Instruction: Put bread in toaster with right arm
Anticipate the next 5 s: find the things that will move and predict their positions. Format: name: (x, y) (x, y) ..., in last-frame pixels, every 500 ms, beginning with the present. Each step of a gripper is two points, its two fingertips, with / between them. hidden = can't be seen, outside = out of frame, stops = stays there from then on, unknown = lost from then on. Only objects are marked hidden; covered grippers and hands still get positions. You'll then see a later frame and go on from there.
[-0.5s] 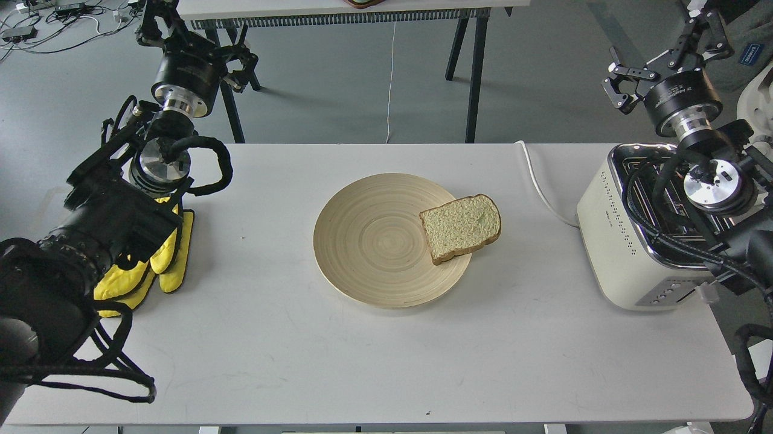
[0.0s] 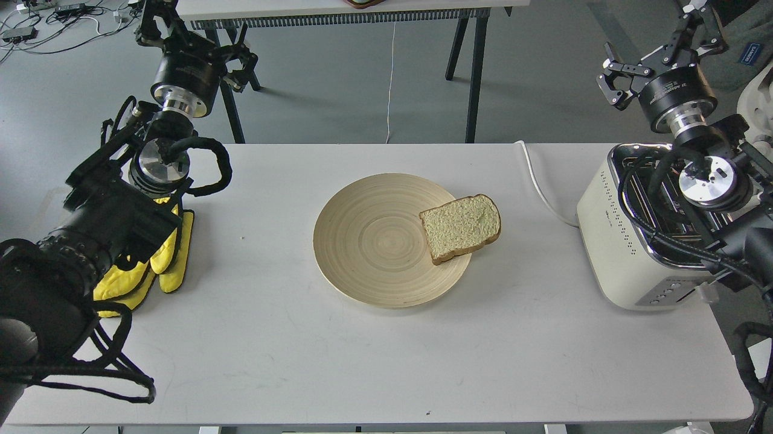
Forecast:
slice of bread: (460, 228) (460, 228) (460, 228) (459, 226) (456, 221) (453, 215) (559, 137) (713, 130) (689, 176) (675, 189) (668, 194)
robot's right gripper: (673, 0)/(612, 43) (582, 34)/(564, 84) (513, 155)/(536, 178) (497, 188)/(522, 206) (484, 214)/(495, 222) (474, 210)/(474, 210) (584, 121)/(584, 121) (753, 104)/(754, 105) (725, 152)/(726, 153) (690, 153)/(738, 162) (644, 16)/(644, 64)

